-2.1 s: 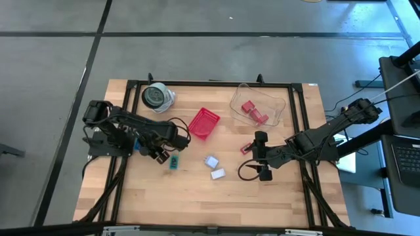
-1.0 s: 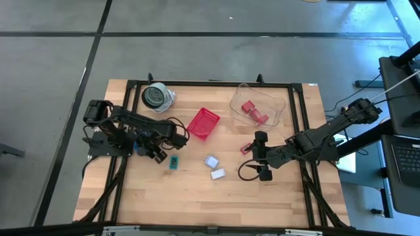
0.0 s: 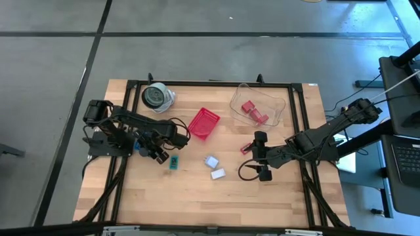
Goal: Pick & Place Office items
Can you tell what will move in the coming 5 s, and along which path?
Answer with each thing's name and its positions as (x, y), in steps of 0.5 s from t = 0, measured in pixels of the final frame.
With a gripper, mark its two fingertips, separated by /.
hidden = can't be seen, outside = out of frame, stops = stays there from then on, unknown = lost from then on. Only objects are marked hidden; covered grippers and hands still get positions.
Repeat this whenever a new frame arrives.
robot's left gripper: (142, 149)/(148, 155) (142, 148)/(148, 155) (142, 146)/(148, 153) (142, 145)/(149, 152) (143, 146)/(150, 153) (144, 145)/(151, 153) (151, 137)/(159, 145) (198, 142)/(204, 150) (210, 159)/(210, 171) (205, 165)/(205, 178) (200, 159)/(201, 173)

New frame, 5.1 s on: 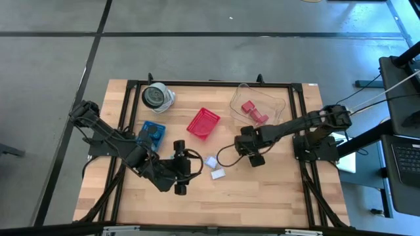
small pink sharpener: hidden hidden hidden (232, 145) (231, 145) (231, 145) (231, 145) (221, 137) (210, 126) (204, 123) (203, 125)
robot's left gripper: (200, 158)/(201, 172) (201, 157)/(200, 171) (200, 153)/(201, 166) (188, 127)/(195, 140) stops
robot's right gripper: (249, 157)/(245, 142) (248, 154)/(245, 144) (246, 150)/(244, 144) (223, 137)/(222, 131) (229, 150)/(226, 138) (230, 150)/(226, 139) (229, 147)/(227, 142) (222, 140)/(220, 134) (199, 120)/(200, 113) (198, 125)/(199, 119) (198, 127)/(200, 118)

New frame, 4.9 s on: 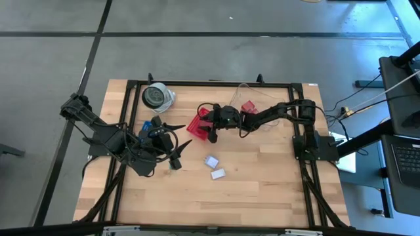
robot's left gripper: (185, 126)/(192, 139) (185, 133)/(190, 146) (171, 145)/(180, 152) (170, 157)/(178, 164) (170, 158)/(178, 165) (168, 161)/(177, 166) (173, 160)/(182, 165) (171, 162)/(180, 167) (173, 164)/(179, 167) (184, 159)/(189, 164) (196, 132)/(201, 137)
robot's right gripper: (198, 126)/(200, 119) (199, 124)/(202, 114) (220, 121)/(222, 109) (227, 129)/(227, 116) (228, 138)/(227, 124) stops

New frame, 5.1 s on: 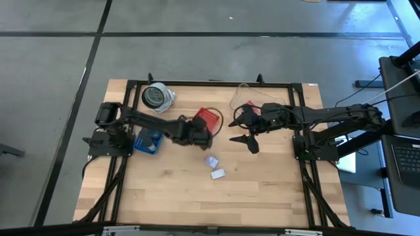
white plug charger: (211, 161) (211, 161) (211, 161) (211, 161) (211, 161) (211, 161) (211, 161) (211, 161) (211, 161) (213, 159) (220, 149)
robot's left gripper: (197, 127)/(202, 132) (202, 125)/(206, 129) (202, 128)/(206, 132) (203, 128)/(209, 134) (200, 128)/(206, 137) (193, 142)/(198, 152) (190, 150)/(194, 161) stops
robot's right gripper: (230, 139)/(229, 126) (231, 139)/(230, 126) (231, 139)/(230, 126) (231, 139)/(230, 126) (228, 153)/(225, 140) (214, 168)/(213, 155) (208, 162)/(214, 149) (208, 166)/(214, 153) (208, 167)/(213, 154) (209, 164)/(212, 156) (207, 161)/(210, 153)

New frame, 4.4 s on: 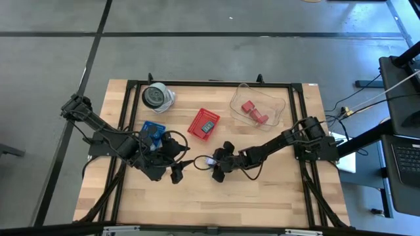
white plug charger: (211, 161) (219, 151) (230, 136) (247, 109) (251, 102) (252, 102) (253, 104) (250, 105) stops
robot's left gripper: (190, 149)/(194, 160) (190, 149)/(194, 160) (190, 148)/(194, 159) (190, 144)/(194, 155) (191, 139)/(196, 150) (192, 133)/(198, 143) (193, 131)/(198, 141) (193, 131)/(198, 141) (195, 138)/(200, 149) (214, 157)/(215, 168) (219, 166)/(220, 177)
robot's right gripper: (209, 164)/(212, 156) (208, 163)/(210, 155) (226, 138)/(230, 129) (245, 113)/(251, 105) (248, 107)/(254, 100) (247, 106)/(253, 101) (249, 108)/(255, 103) (247, 108)/(255, 103) (245, 101)/(254, 95) (243, 108)/(250, 99) (243, 119)/(248, 109)

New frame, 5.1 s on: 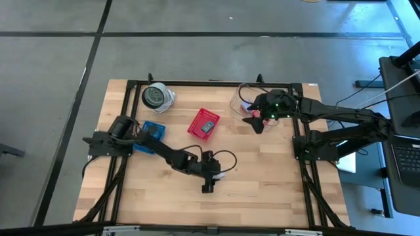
white rectangular eraser: (218, 174) (218, 173) (218, 172) hidden hidden hidden hidden hidden hidden (209, 132) (209, 132)
robot's left gripper: (220, 169)/(220, 179) (219, 169)/(220, 179) (219, 170)/(220, 176) (222, 157)/(223, 164) (204, 122)/(209, 127) (203, 124)/(208, 128) (204, 126)/(208, 131) (204, 127)/(209, 132) (205, 125)/(209, 130) (198, 119)/(202, 125) (161, 107)/(167, 112)
robot's right gripper: (242, 120)/(247, 109) (242, 120)/(247, 109) (242, 120)/(247, 109) (244, 118)/(249, 107) (254, 115)/(257, 103) (256, 118)/(259, 106) (256, 118)/(259, 106) (256, 118)/(259, 106) (256, 118)/(259, 106) (257, 118)/(259, 105) (262, 113)/(266, 99)

